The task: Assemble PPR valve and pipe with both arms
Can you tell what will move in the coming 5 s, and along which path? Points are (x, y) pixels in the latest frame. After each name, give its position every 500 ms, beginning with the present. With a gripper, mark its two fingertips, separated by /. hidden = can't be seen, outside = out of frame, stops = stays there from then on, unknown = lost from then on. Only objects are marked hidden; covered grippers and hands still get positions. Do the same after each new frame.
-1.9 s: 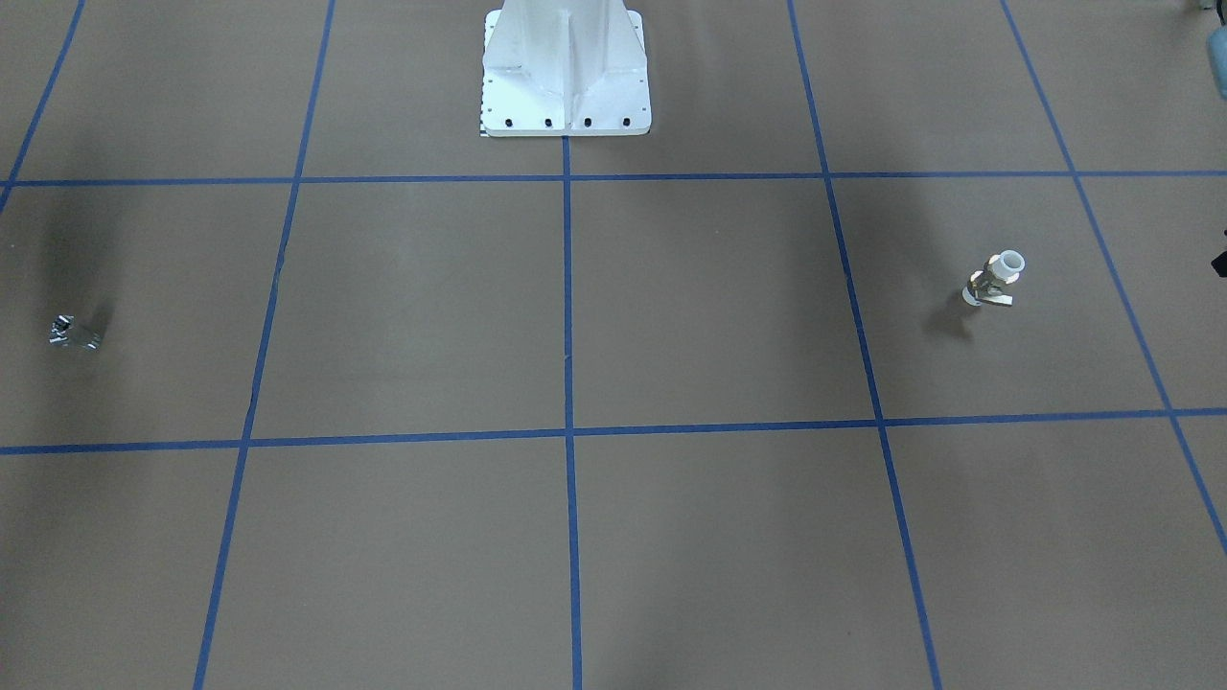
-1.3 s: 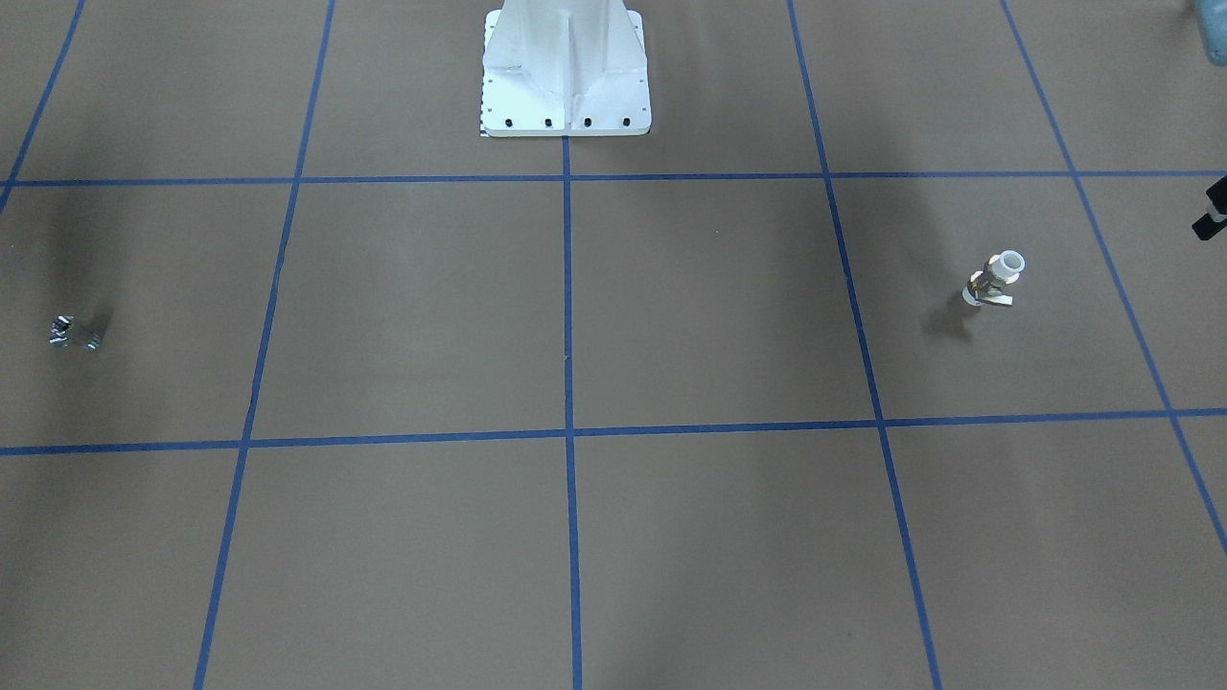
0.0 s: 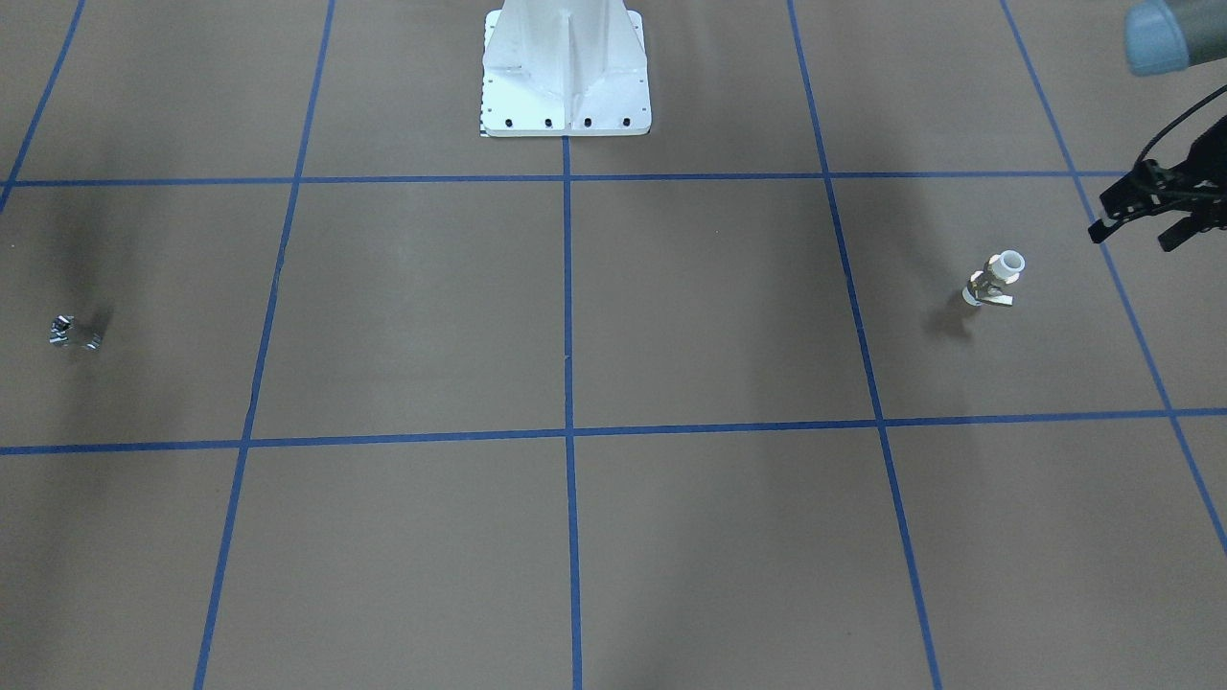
white PPR valve: (993, 280) (993, 280) (993, 280) (993, 280) (993, 280) (956, 283) (866, 292) (777, 300) (655, 319) (570, 334) (566, 334)
robot's left gripper: (1164, 245)/(1098, 237) (1044, 266)/(978, 261) (1040, 257)/(977, 253) (1039, 259)/(978, 255) (1035, 267)/(979, 264) (1014, 269)/(985, 267) (984, 273)/(958, 271) (834, 284)/(807, 285) (653, 308)/(624, 311) (579, 319)/(551, 322) (575, 318)/(547, 322)

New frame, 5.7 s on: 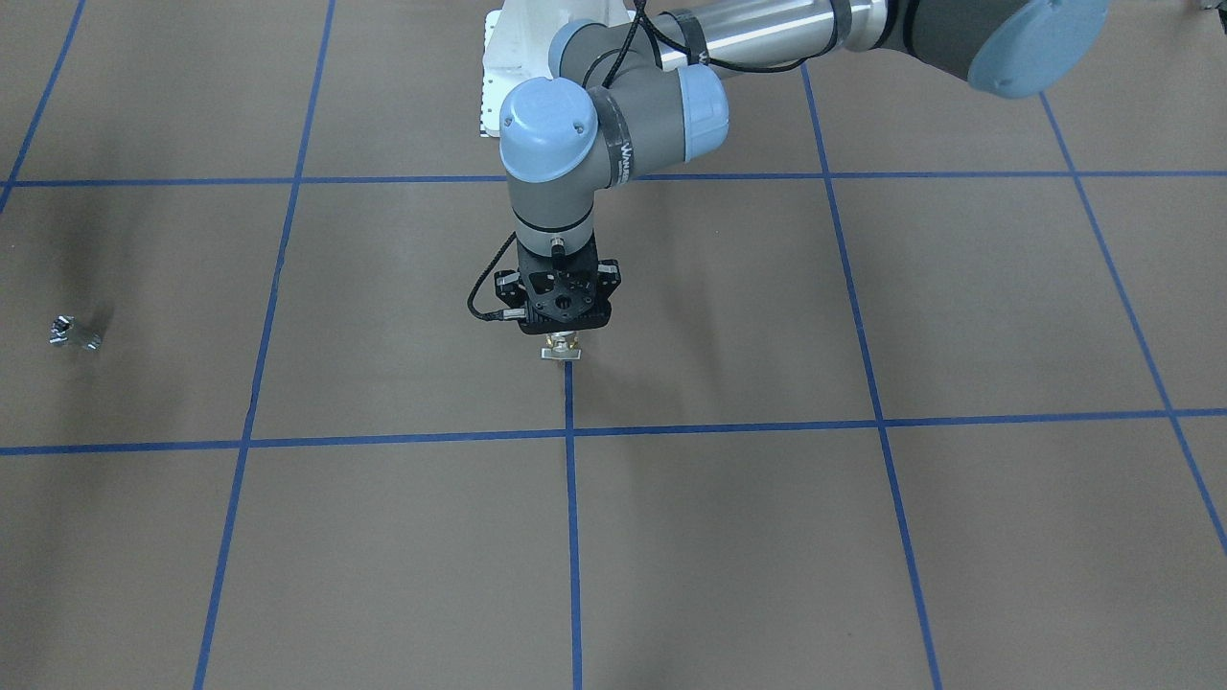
small chrome pipe fitting: (73, 333) (73, 333) (73, 333) (73, 333) (73, 333) (73, 333) (73, 333) (73, 333) (78, 334) (106, 336) (135, 338)
robot's left gripper: (576, 321)/(548, 324) (578, 323)/(550, 326) (579, 323)/(552, 326) (584, 326)/(554, 330) (595, 321)/(540, 327) (657, 298)/(600, 301) (694, 281)/(638, 283) (704, 276)/(648, 278) (709, 277)/(654, 279) (710, 276)/(655, 279) (718, 273)/(662, 275)
robot's right gripper: outside outside outside outside outside (14, 310)/outside (77, 322)/(7, 328) (96, 325)/(31, 328) (103, 328)/(47, 331) (93, 331)/(66, 332) (103, 326)/(82, 327)

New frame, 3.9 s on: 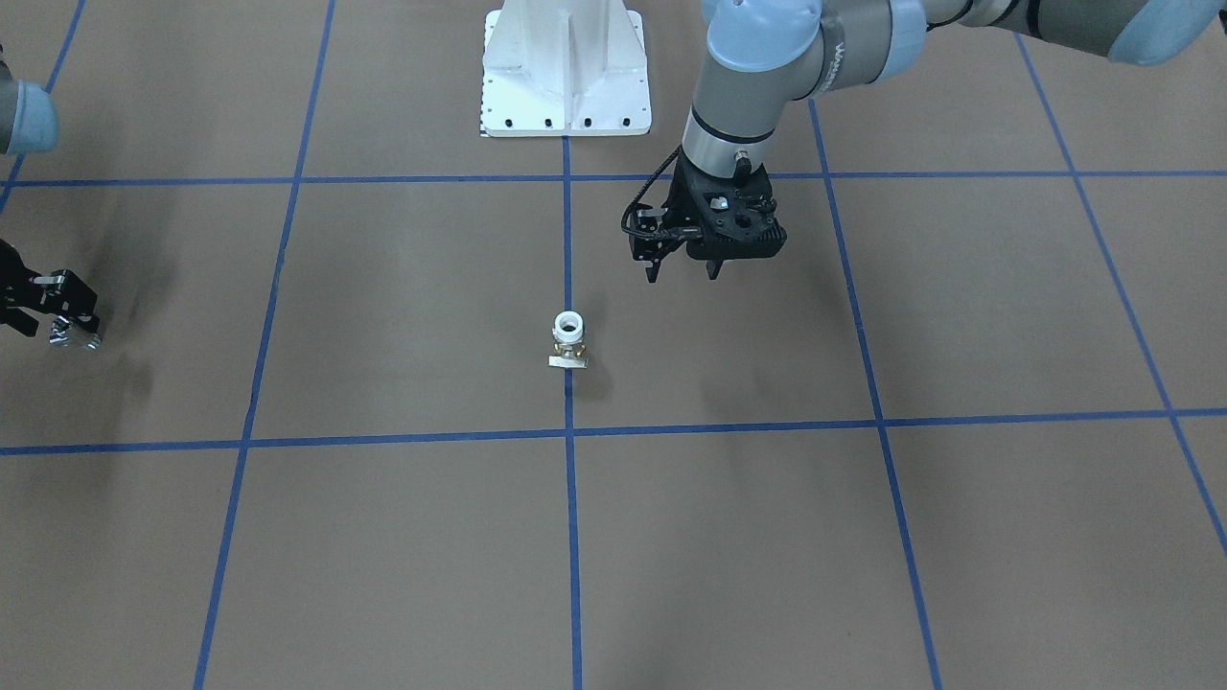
small chrome pipe fitting: (73, 333) (101, 335) (130, 337) (162, 339) (309, 327) (457, 315) (556, 307) (562, 307) stops
robot's left gripper: (709, 277)/(653, 279) (710, 276)/(655, 279) (712, 274)/(657, 276) (801, 267)/(745, 264) (933, 272)/(873, 265) (995, 282)/(934, 273) (1013, 282)/(950, 270) stops
robot's right gripper: (103, 327)/(45, 330) (97, 330)/(61, 332) (97, 327)/(76, 329) (170, 335)/(147, 335) (375, 342)/(351, 339) (542, 317)/(519, 313) (569, 302)/(547, 299) (574, 306)/(552, 302) stops

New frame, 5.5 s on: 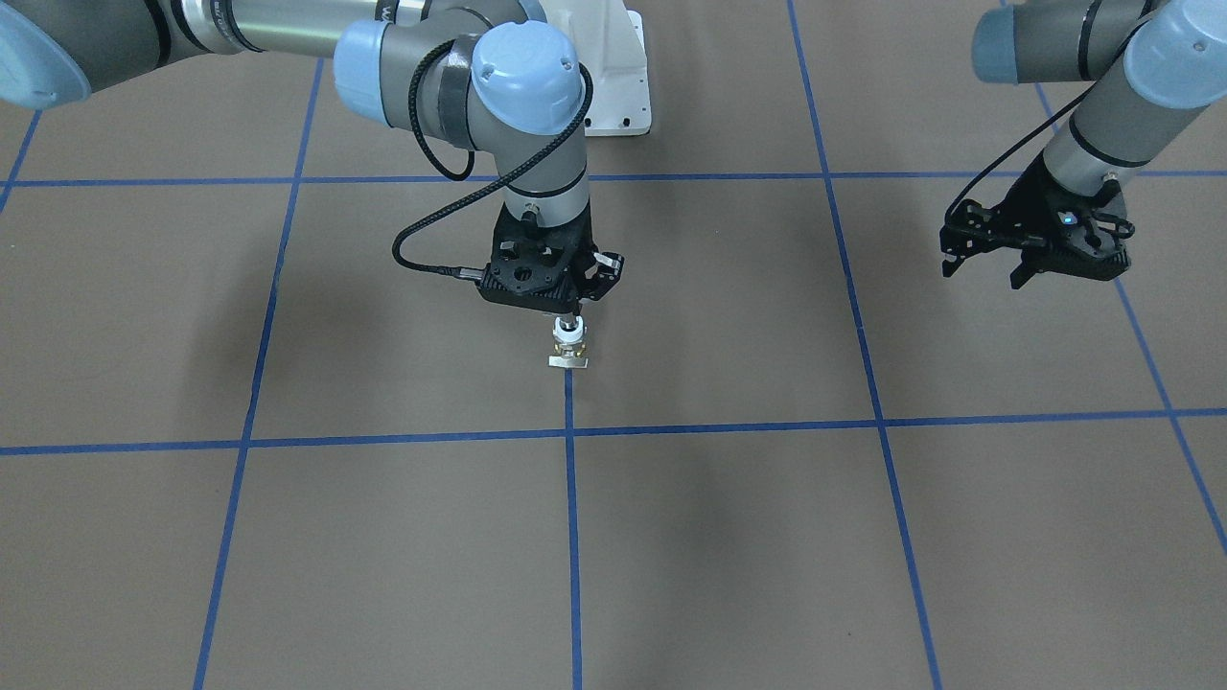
robot's left gripper: (1011, 283)/(947, 272) (1010, 284)/(947, 272) (1010, 282)/(947, 271) (1009, 280)/(946, 268) (1009, 278)/(946, 265) (1009, 278)/(947, 266) (1038, 285)/(973, 273) (1140, 304)/(1065, 288) outside/(1184, 298) outside outside
robot's right gripper: (578, 313)/(556, 309) (577, 313)/(556, 309) (577, 314)/(555, 310) (579, 316)/(556, 313) (598, 319)/(539, 310) (597, 317)/(535, 308) (465, 310)/(389, 302) (238, 331)/(152, 329) (22, 333)/outside outside outside

